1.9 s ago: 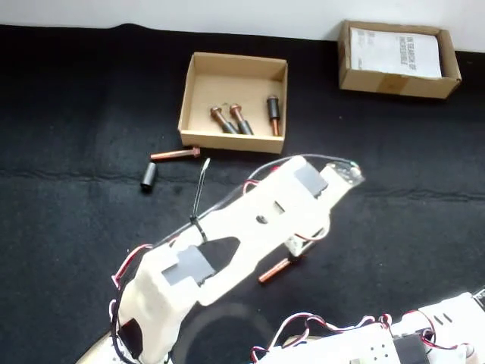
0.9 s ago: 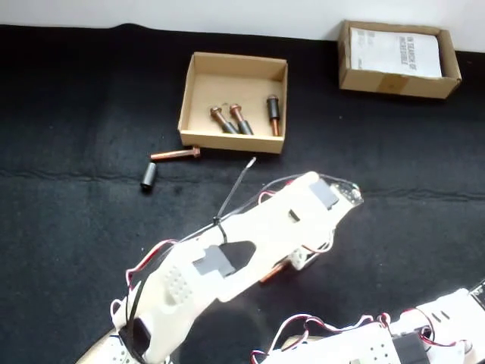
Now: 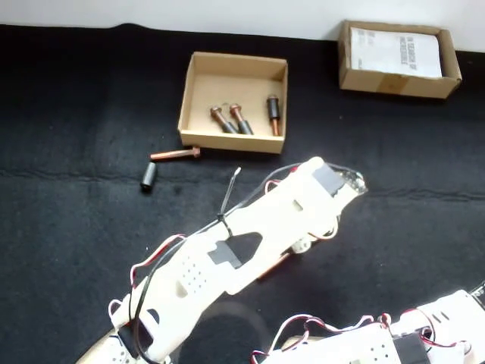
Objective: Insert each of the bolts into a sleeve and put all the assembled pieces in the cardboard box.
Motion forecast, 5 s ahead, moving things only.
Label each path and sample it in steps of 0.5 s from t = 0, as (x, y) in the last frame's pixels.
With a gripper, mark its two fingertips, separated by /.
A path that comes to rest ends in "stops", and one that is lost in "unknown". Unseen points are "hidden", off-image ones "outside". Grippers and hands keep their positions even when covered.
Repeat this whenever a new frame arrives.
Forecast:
copper bolt: (277, 263) (276, 261) (276, 261) (276, 261) hidden hidden hidden hidden (227, 167) (223, 156) (232, 149)
black sleeve: hidden hidden hidden hidden hidden hidden hidden hidden (280, 217) (273, 194) (269, 180)
left gripper: (277, 249)/(287, 262) (277, 245)/(290, 258) (277, 247)/(289, 259) (277, 249)/(288, 260) (277, 249)/(285, 258) (277, 249)/(283, 256) (260, 215)/(265, 222) (242, 181)/(248, 189) (228, 157)/(236, 164) (219, 149)/(232, 155) (224, 143)/(240, 148)
right gripper: outside outside outside outside outside outside outside outside (269, 220)/(288, 214) (262, 195)/(282, 191) (258, 180)/(278, 177)

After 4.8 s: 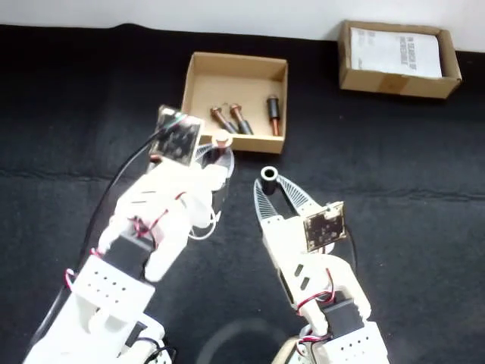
copper bolt: (221, 149) (249, 148) (270, 148) (269, 155) (269, 169) (269, 178) (286, 176) (298, 177) (302, 160) (297, 119) hidden
black sleeve: (269, 180) hidden hidden hidden (268, 181) (268, 182) (285, 179) (298, 180) (301, 162) (296, 121) hidden
left gripper: (214, 144)/(229, 149) (241, 142)/(256, 148) (262, 141)/(278, 149) (261, 146)/(277, 155) (261, 162)/(275, 172) (253, 166)/(277, 180) (244, 177)/(263, 189) (184, 171)/(194, 176) (99, 168)/(105, 169) (78, 191)/(85, 191) (85, 204)/(92, 204)
right gripper: (258, 180)/(278, 177) (258, 180)/(278, 177) (258, 180)/(278, 177) (258, 180)/(278, 177) (256, 181)/(277, 177) (257, 181)/(278, 177) (274, 176)/(295, 174) (287, 176)/(307, 176) (289, 159)/(309, 161) (285, 123)/(304, 124) (275, 110)/(292, 109)

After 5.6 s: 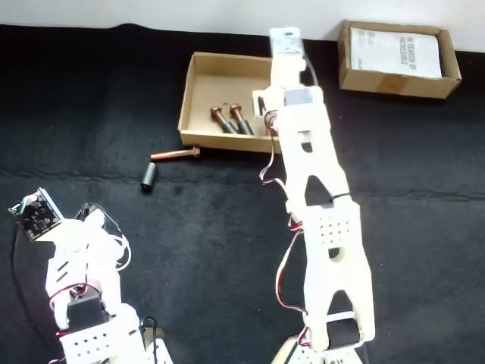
left gripper: (85, 205)/(92, 205) (85, 205)/(92, 205) (77, 214)/(83, 214) (56, 239)/(63, 237) (36, 263)/(42, 261) (30, 269)/(36, 267) (30, 269)/(36, 267) (30, 269)/(36, 267) (30, 269)/(36, 267) (32, 268)/(38, 266) (42, 265)/(48, 263)
right gripper: (261, 115)/(277, 115) (251, 120)/(268, 115) (229, 130)/(248, 121) (192, 146)/(212, 136) (155, 162)/(176, 151) (139, 177)/(162, 166) (138, 181)/(161, 172) (142, 180)/(156, 174) (159, 171)/(172, 165) (214, 131)/(229, 127) (281, 117)/(299, 115)

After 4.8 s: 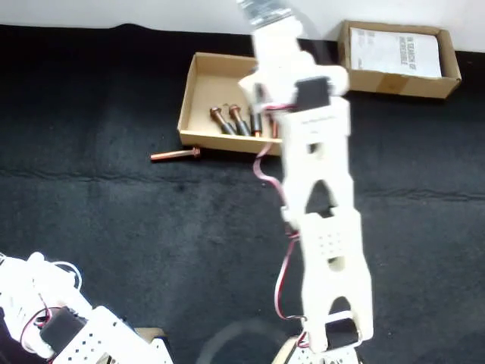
black sleeve: hidden hidden (391, 221) (386, 236) (380, 255) (380, 255) (381, 256) (386, 258) stops
left gripper: (33, 268)/(39, 265) (55, 262)/(62, 260) (77, 256)/(84, 255) (102, 240)/(109, 239) (124, 213)/(131, 212) (122, 165)/(130, 166) (145, 142)/(154, 150) (165, 141)/(173, 155) (174, 143)/(180, 159) (177, 146)/(180, 161) (178, 150)/(180, 160)
right gripper: (261, 96)/(278, 93) (309, 149)/(330, 148) (357, 202)/(382, 204) (372, 236)/(397, 240) (366, 254)/(390, 259) (366, 255)/(390, 259) (367, 255)/(392, 260) (372, 256)/(396, 261) stops

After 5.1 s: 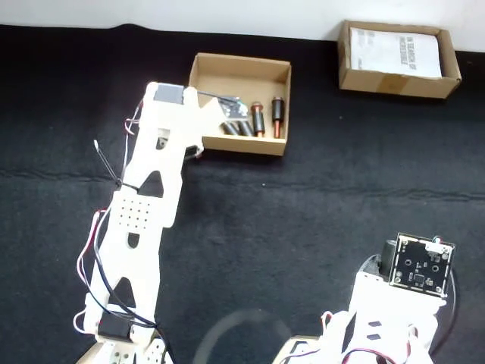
copper bolt: (178, 155) hidden hidden (208, 118) (219, 108) (229, 89) (245, 84) (271, 101) (270, 110) (284, 123) (284, 153)
black sleeve: (388, 259) (380, 241) (371, 224) hidden (299, 170) (295, 170) (290, 171) (286, 172) stops
left gripper: (178, 151)/(180, 160) (187, 143)/(192, 151) (196, 136)/(204, 143) (198, 115)/(210, 119) (212, 97)/(224, 98) (222, 84)/(236, 85) (238, 85)/(254, 88) (264, 103)/(280, 106) (264, 115)/(280, 115) (277, 127)/(292, 130) (275, 156)/(292, 162)
right gripper: (375, 256)/(399, 262) (367, 240)/(390, 244) (359, 223)/(382, 226) (321, 215)/(341, 212) (295, 188)/(315, 184) (284, 171)/(305, 167) (279, 171)/(300, 168) (274, 173)/(296, 168) stops

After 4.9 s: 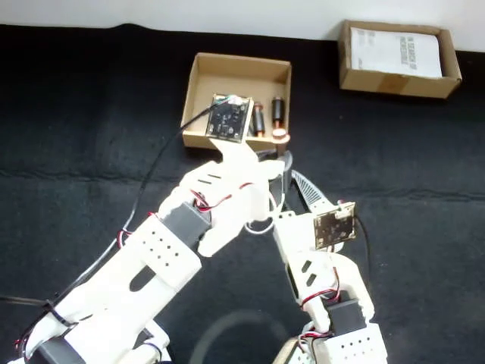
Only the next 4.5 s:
copper bolt: (282, 147) (292, 174) (289, 175) (292, 177) (297, 138) (289, 99) (280, 92) hidden (264, 120) (264, 120)
black sleeve: (284, 174) (289, 177) (287, 177) (291, 179) (297, 141) (289, 101) (280, 93) hidden (263, 116) (263, 116)
left gripper: (275, 151)/(289, 154) (277, 174)/(301, 195) (274, 175)/(294, 194) (133, 163)/(143, 167) (79, 185)/(86, 186) (65, 182)/(71, 182) (67, 185)/(74, 185) (83, 205)/(89, 205) stops
right gripper: (273, 174)/(293, 171) (277, 174)/(301, 172) (275, 174)/(298, 173) (279, 176)/(302, 175) (284, 140)/(308, 139) (277, 105)/(299, 103) (267, 102)/(285, 100) (258, 116)/(274, 115) (261, 105)/(283, 102) (287, 82)/(308, 82)

